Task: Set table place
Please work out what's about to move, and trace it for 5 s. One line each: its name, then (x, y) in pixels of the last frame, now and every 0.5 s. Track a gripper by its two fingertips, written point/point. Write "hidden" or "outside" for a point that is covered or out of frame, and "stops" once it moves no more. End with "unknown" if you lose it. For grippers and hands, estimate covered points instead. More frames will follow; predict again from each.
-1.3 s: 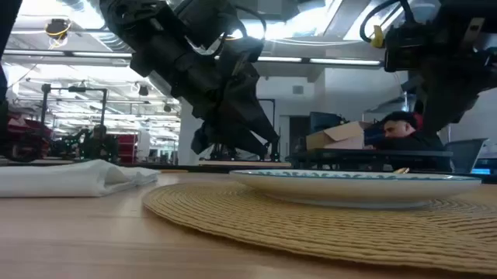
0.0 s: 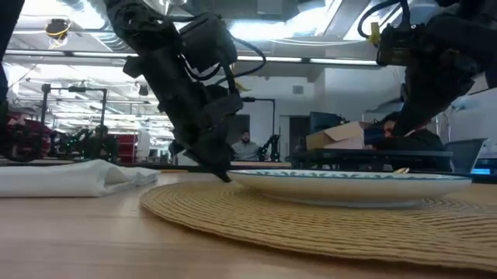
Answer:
round woven placemat: (346, 215) (344, 214) (342, 213) (341, 212) (337, 210) (332, 208) (328, 205) (325, 204) stops
white plate with blue patterned rim: (349, 187) (345, 187) (342, 186) (339, 186) (329, 185) (320, 184) (311, 183) (307, 182) (304, 182) stops
left gripper: (228, 182)/(235, 174) (229, 181)/(234, 174) (229, 179)/(234, 175) (230, 177)/(233, 175) (229, 177)/(232, 175) (228, 176)/(231, 175) (227, 176)/(230, 174) (230, 170)/(233, 168) (233, 165)/(236, 162) (243, 158)/(247, 155) (254, 157)/(258, 154)
right gripper: (397, 138)/(392, 135) (397, 138)/(392, 135) (397, 138)/(392, 135) (397, 139)/(392, 136) (397, 139)/(392, 136) (397, 139)/(392, 136) (397, 139)/(392, 136) (395, 137)/(391, 133) (394, 135)/(389, 131) (390, 132)/(386, 128) (387, 129)/(383, 125)

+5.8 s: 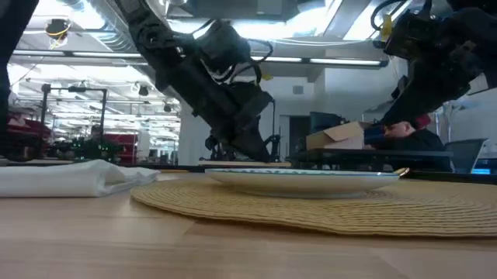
round woven placemat: (322, 202) (322, 202) (322, 202) (322, 202) (322, 202) (322, 202) (320, 200) (317, 198) (314, 196) (310, 196) (308, 195)
white plate with blue patterned rim: (302, 181) (302, 181) (302, 181) (302, 181) (301, 181) (301, 181) (297, 181) (292, 180) (288, 180) (283, 179) (280, 179)
left gripper: (266, 163)/(270, 160) (258, 172)/(262, 170) (256, 174)/(259, 173) (253, 175)/(257, 174) (253, 175)/(256, 174) (252, 175)/(256, 174) (249, 175)/(253, 174) (246, 175)/(250, 173) (244, 174)/(248, 173) (238, 172)/(242, 170) (203, 170)/(208, 168)

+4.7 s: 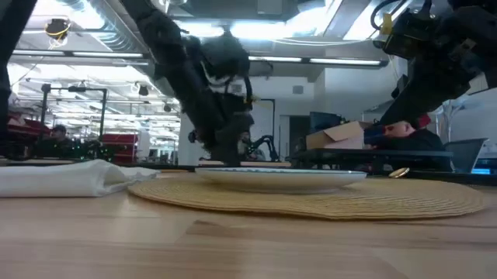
left gripper: (234, 170)/(238, 168) (182, 170)/(187, 168) (130, 170)/(136, 169) (104, 171)/(110, 170) (115, 173)/(121, 171) (109, 162)/(114, 160) outside outside outside outside outside

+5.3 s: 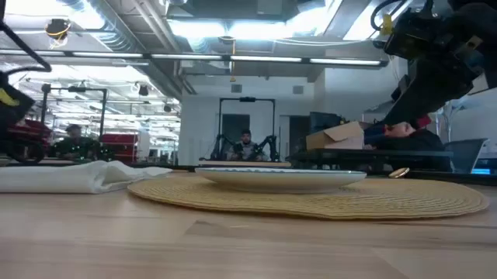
gold fork with green handle: hidden hidden hidden hidden hidden (14, 164) (34, 158) (66, 154) (79, 161) (87, 164) (95, 169)
left gripper: outside outside outside outside outside outside outside (83, 154)/(90, 151) (94, 161)/(101, 158) (99, 165)/(106, 163) (102, 169)/(110, 167)

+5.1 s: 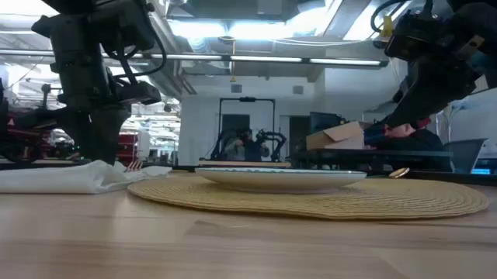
gold spoon: (385, 175) (385, 175) (385, 175) (385, 175) (385, 175) (385, 175) (385, 175) (385, 175) (384, 175) (378, 175) (373, 174)
left gripper: (102, 170)/(110, 167) (100, 168)/(112, 165) (118, 157)/(137, 155) (181, 121)/(188, 117) (191, 113)/(199, 110) (199, 106)/(208, 103) (203, 102)/(210, 99) (206, 98)/(212, 95) stops
right gripper: (387, 128)/(383, 125) (384, 126)/(380, 123) (366, 117)/(361, 112) (346, 106)/(340, 97) (350, 121)/(338, 96) (355, 135)/(336, 98) (362, 149)/(339, 113) (370, 163)/(341, 128) (374, 174)/(341, 140) (364, 174)/(332, 139) (355, 174)/(322, 139)

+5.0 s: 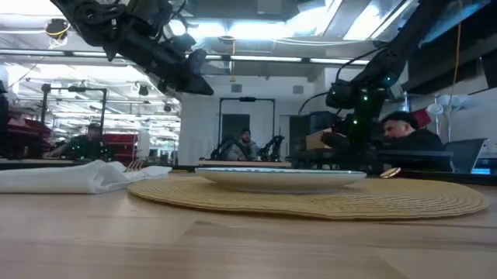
right gripper: (355, 174)/(322, 139) (352, 174)/(320, 137) (350, 174)/(319, 136) (349, 172)/(318, 136) (347, 171)/(317, 136) (346, 170)/(315, 134) (342, 174)/(312, 140) (344, 174)/(311, 139) (343, 174)/(310, 142) (342, 174)/(308, 145) (339, 174)/(307, 147)

